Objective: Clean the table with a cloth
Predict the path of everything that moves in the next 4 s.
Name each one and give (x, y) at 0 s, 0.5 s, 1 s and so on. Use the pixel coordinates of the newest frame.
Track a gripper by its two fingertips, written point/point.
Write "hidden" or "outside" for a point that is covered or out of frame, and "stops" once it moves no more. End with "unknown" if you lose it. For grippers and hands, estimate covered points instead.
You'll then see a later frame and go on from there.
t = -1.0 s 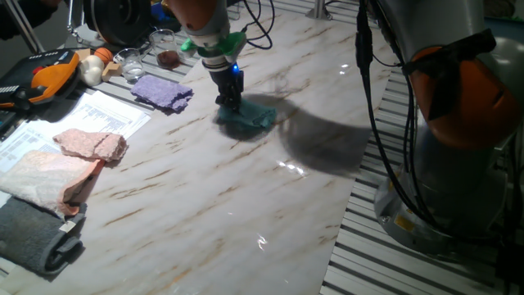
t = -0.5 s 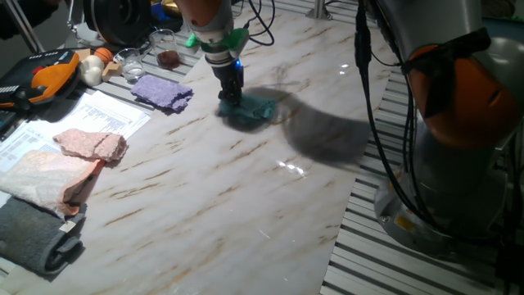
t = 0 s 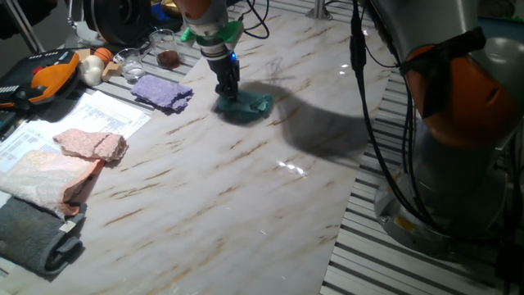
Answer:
teal cloth: (243, 103) (243, 107) (243, 110) (243, 114) (237, 125) (230, 135) (221, 141) (218, 146) (217, 147)
gripper: (233, 100)/(235, 97) (233, 98)/(234, 95) (235, 100)/(236, 97) (233, 108)/(235, 106) (228, 120)/(230, 117) (218, 127)/(220, 124) (207, 132)/(211, 129) (199, 133)/(213, 124) (206, 115)/(215, 108)

